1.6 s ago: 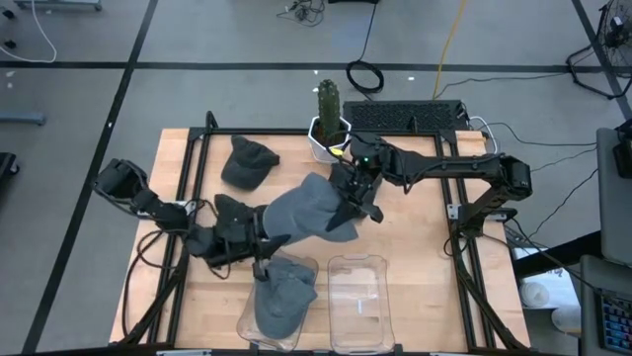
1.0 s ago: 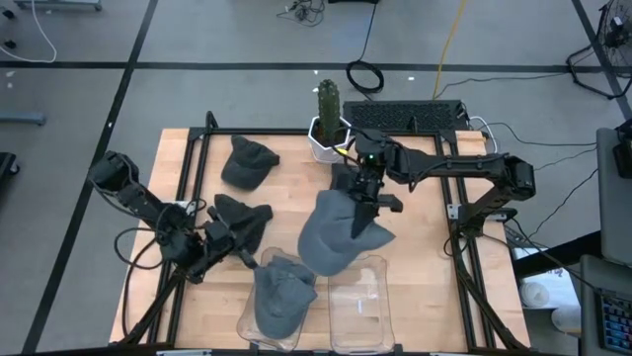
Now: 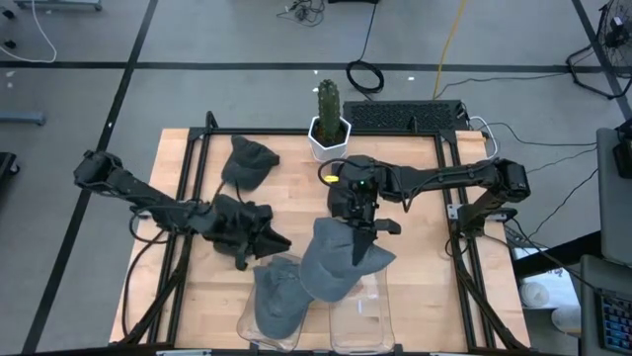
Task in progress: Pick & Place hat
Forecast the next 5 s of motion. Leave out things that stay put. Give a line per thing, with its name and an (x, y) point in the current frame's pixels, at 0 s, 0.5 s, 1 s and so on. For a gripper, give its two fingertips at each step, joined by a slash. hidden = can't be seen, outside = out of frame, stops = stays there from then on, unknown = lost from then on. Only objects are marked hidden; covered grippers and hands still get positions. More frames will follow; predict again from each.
grey baseball cap: (340, 260) (339, 260) (338, 260) (336, 257) (326, 250) (314, 247) (309, 244) (297, 262) (289, 303) (278, 328) (278, 318)
robot's left gripper: (292, 244)/(290, 249) (310, 243)/(303, 255) (317, 241)/(312, 252) (316, 248)/(315, 251) (301, 246)/(301, 246) (290, 249)/(290, 249) (290, 250)/(289, 251) (271, 268)/(271, 268) (260, 315)/(260, 316) (241, 338)/(241, 339) (247, 325)/(246, 325)
robot's right gripper: (354, 265)/(354, 265) (354, 266)/(354, 266) (352, 266)/(352, 266) (348, 265)/(348, 265) (348, 253)/(345, 252) (344, 243)/(337, 239) (348, 233)/(329, 222) (364, 214)/(343, 200) (362, 212)/(343, 198) stops

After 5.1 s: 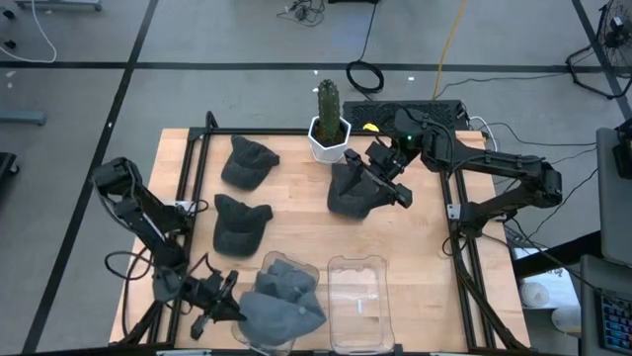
grey baseball cap: (278, 316) (284, 306) (289, 300) stops
robot's left gripper: (247, 320)/(246, 321) (256, 304)/(255, 305) (263, 291)/(262, 292) (264, 292)/(260, 301) (264, 272)/(258, 289) (264, 265)/(258, 283) (268, 266)/(267, 283) (266, 278)/(266, 278) (260, 281)/(260, 281) (279, 280)/(279, 280) (285, 291)/(285, 291)
robot's right gripper: (359, 211)/(341, 196) (359, 211)/(341, 196) (359, 211)/(341, 196) (359, 211)/(341, 196) (359, 213)/(341, 198) (361, 217)/(343, 203) (361, 248)/(345, 234) (385, 231)/(385, 230) (394, 229)/(394, 228) stops

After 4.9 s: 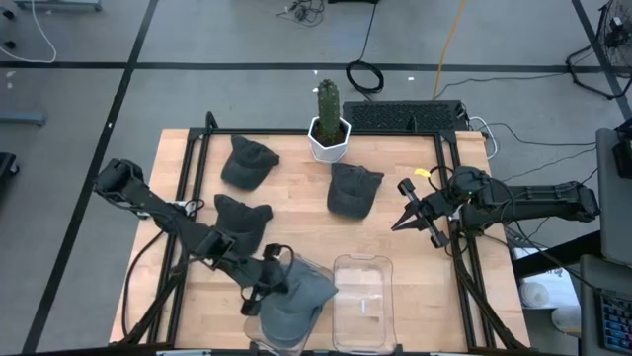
black baseball cap: (248, 164) (248, 164) (248, 164) (248, 164) (248, 164) (248, 164) (248, 164) (248, 164) (248, 164) (248, 164) (250, 178)
robot's left gripper: (287, 294)/(287, 294) (278, 283)/(278, 284) (274, 272)/(274, 272) (270, 265)/(270, 265) (290, 281)/(290, 281) (274, 228)/(275, 228) (253, 172)/(261, 185) (241, 161)/(250, 173) (234, 143)/(247, 147) (244, 132)/(253, 136) (260, 159)/(265, 160)
robot's right gripper: (392, 229)/(392, 229) (392, 229)/(392, 229) (392, 229)/(392, 229) (393, 229)/(393, 229) (393, 229)/(393, 229) (392, 230)/(392, 230) (383, 185)/(386, 172) (380, 176)/(386, 158) (381, 171)/(388, 153) (380, 176)/(385, 158) (380, 176)/(385, 159)

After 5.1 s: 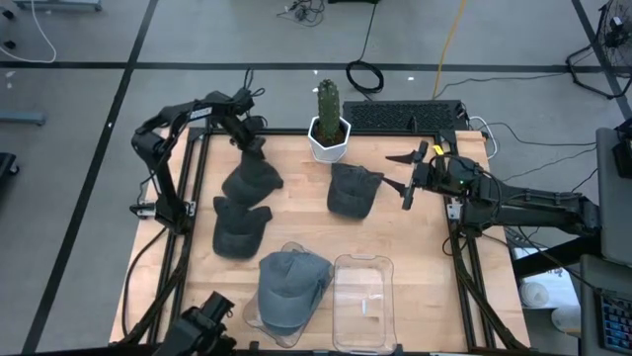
black baseball cap: (251, 181) (251, 181) (251, 181) (248, 183) (244, 181) (260, 169) (280, 163) (300, 171) (317, 178) (328, 182) (338, 192)
robot's left gripper: (260, 160)/(264, 162) (262, 164)/(263, 169) (252, 162)/(260, 170) (247, 171)/(255, 180) (244, 173)/(247, 175) (258, 154)/(258, 155) (279, 143)/(279, 143) (300, 162)/(300, 162) (316, 173)/(316, 173) (317, 174)/(318, 175) (320, 175)/(321, 177)
robot's right gripper: (380, 177)/(385, 159) (380, 177)/(385, 159) (379, 177)/(384, 160) (377, 178)/(383, 160) (377, 178)/(383, 160) (377, 178)/(383, 160) (368, 185)/(371, 167) (354, 179)/(353, 166) (341, 177)/(336, 173) (329, 183)/(326, 179) (332, 183)/(331, 182)

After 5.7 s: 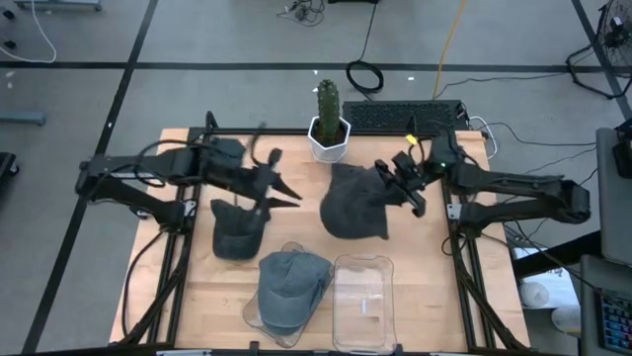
black baseball cap: (354, 208) (380, 257) (380, 293) (373, 308) (370, 311) (370, 306) (368, 300) (366, 294) stops
robot's left gripper: (301, 196)/(299, 203) (271, 167)/(270, 173) (272, 174)/(272, 180) stops
robot's right gripper: (368, 200)/(367, 199) (386, 244)/(385, 243) (392, 306)/(390, 304) (381, 330)/(379, 328) (382, 326)/(381, 325) (372, 315)/(370, 314) (363, 310)/(357, 299) (369, 299)/(358, 277) (402, 341)/(391, 328) (397, 312)/(397, 312) (378, 290)/(378, 290)

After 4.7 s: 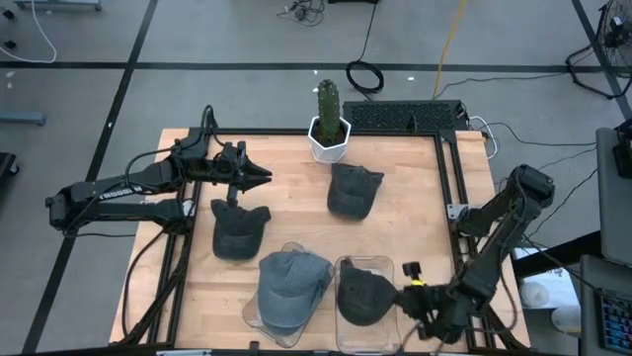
robot's right gripper: (392, 301)/(392, 301) (380, 294)/(380, 294) (385, 298)/(385, 298) (383, 295)/(383, 295) (379, 308)/(379, 308) (385, 305)/(385, 305) (385, 293)/(385, 293) (384, 301)/(384, 301) (387, 309)/(387, 309) (381, 302)/(381, 302) (380, 307)/(380, 307)

